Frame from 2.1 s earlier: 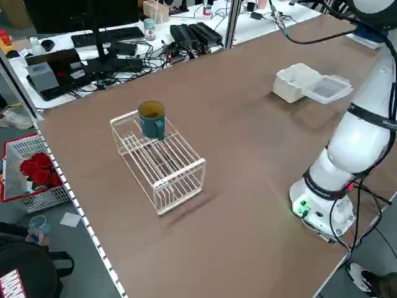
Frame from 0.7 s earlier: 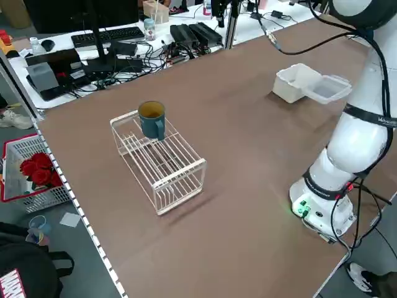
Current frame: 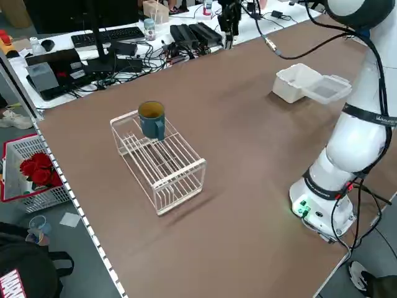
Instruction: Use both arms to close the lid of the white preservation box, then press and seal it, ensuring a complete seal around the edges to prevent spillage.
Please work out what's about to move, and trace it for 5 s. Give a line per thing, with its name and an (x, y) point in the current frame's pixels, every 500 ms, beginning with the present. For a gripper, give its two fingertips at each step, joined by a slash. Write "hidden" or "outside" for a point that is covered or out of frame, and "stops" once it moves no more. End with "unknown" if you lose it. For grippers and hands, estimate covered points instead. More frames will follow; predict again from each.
left gripper: (228, 41)/(231, 41) (234, 47)/(237, 47) (240, 54)/(243, 54) (243, 57)/(246, 57) (245, 60)/(248, 60) stops
right gripper: outside outside (342, 74)/(363, 82) (340, 79)/(360, 87) (337, 84)/(357, 91) (335, 88)/(354, 94) (335, 90)/(350, 96) (335, 92)/(347, 97) (337, 93)/(345, 96) (338, 94)/(342, 95) (338, 91)/(341, 92)

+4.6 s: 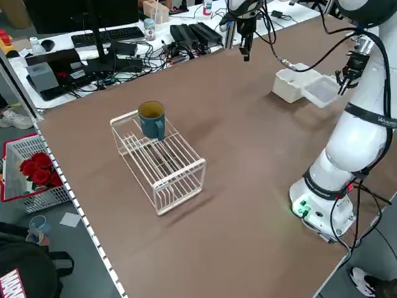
white plastic box with hinged lid: (308, 86) (307, 85) (307, 83) (305, 81) (303, 78) (300, 76) (299, 77) (298, 79) stops
left gripper: (245, 61)/(248, 61) (245, 60)/(248, 60) (245, 60)/(248, 60) (244, 59)/(247, 59) (244, 59)/(247, 59) (244, 58)/(247, 58) (248, 60)/(251, 60) (253, 61)/(256, 61) (260, 66)/(263, 66) (269, 71)/(271, 71) (274, 80)/(277, 80)
right gripper: (339, 94)/(342, 95) (338, 90)/(341, 91) (338, 84)/(341, 85) (331, 73)/(334, 74) (319, 60)/(322, 61) (308, 46)/(310, 47) (306, 50)/(309, 51) (305, 55)/(307, 55) (301, 59)/(304, 60) (296, 64)/(299, 64) (296, 66)/(298, 66)

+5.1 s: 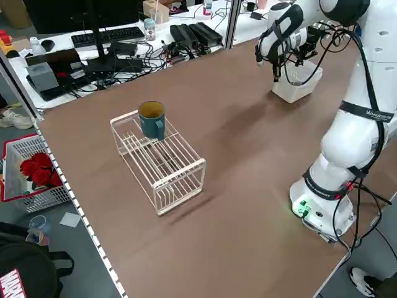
left gripper: (275, 81)/(278, 81) (276, 81)/(279, 81) (278, 81)/(281, 81) (279, 82)/(282, 82) (279, 83)/(282, 83) (279, 84)/(282, 84) (279, 84)/(282, 84) (280, 84)/(282, 84) (280, 83)/(283, 83) (282, 72)/(285, 72) (284, 60)/(287, 60)

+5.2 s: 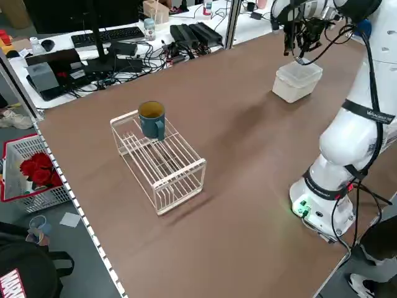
left gripper: (285, 55)/(288, 55) (292, 58)/(295, 58) (300, 60)/(302, 60) (307, 63)/(310, 63) (307, 64)/(310, 64) (307, 64)/(310, 64) (307, 64)/(310, 64) (307, 64)/(310, 64) (307, 64)/(309, 64) (302, 63)/(305, 63) (295, 61)/(297, 61)
right gripper: (300, 57)/(302, 58) (304, 57)/(306, 58) (308, 57)/(311, 57) (313, 57)/(315, 57) (315, 60)/(318, 61) (315, 62)/(318, 62) (315, 63)/(317, 64) (314, 64)/(316, 65) (313, 65)/(316, 66) (314, 62)/(317, 63) (316, 58)/(318, 58)

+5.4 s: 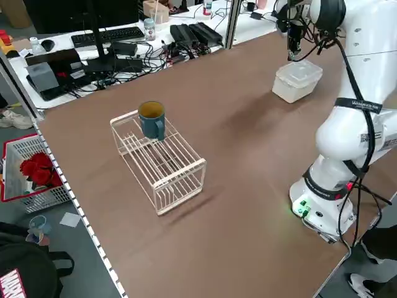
left gripper: (289, 60)/(292, 60) (287, 65)/(290, 65) (285, 70)/(288, 70) stops
right gripper: (317, 54)/(319, 55) (306, 57)/(309, 58) (295, 61)/(298, 61) (294, 62)/(296, 63) (292, 63)/(295, 64) stops

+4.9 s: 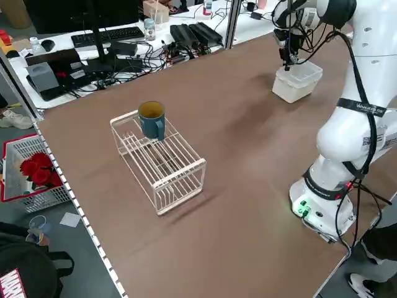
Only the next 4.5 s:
left gripper: (286, 70)/(288, 70) (286, 70)/(289, 70) (286, 70)/(289, 70) (286, 70)/(289, 70) (286, 70)/(289, 70) (284, 67)/(287, 67) (278, 60)/(280, 60) (272, 52)/(274, 52) (254, 34)/(257, 34) (244, 22)/(247, 22)
right gripper: (291, 65)/(293, 66) (291, 65)/(293, 66) (291, 65)/(293, 66) (291, 65)/(293, 66) (291, 65)/(294, 65) (291, 61)/(293, 62) (289, 53)/(291, 54) (287, 45)/(290, 46) outside outside

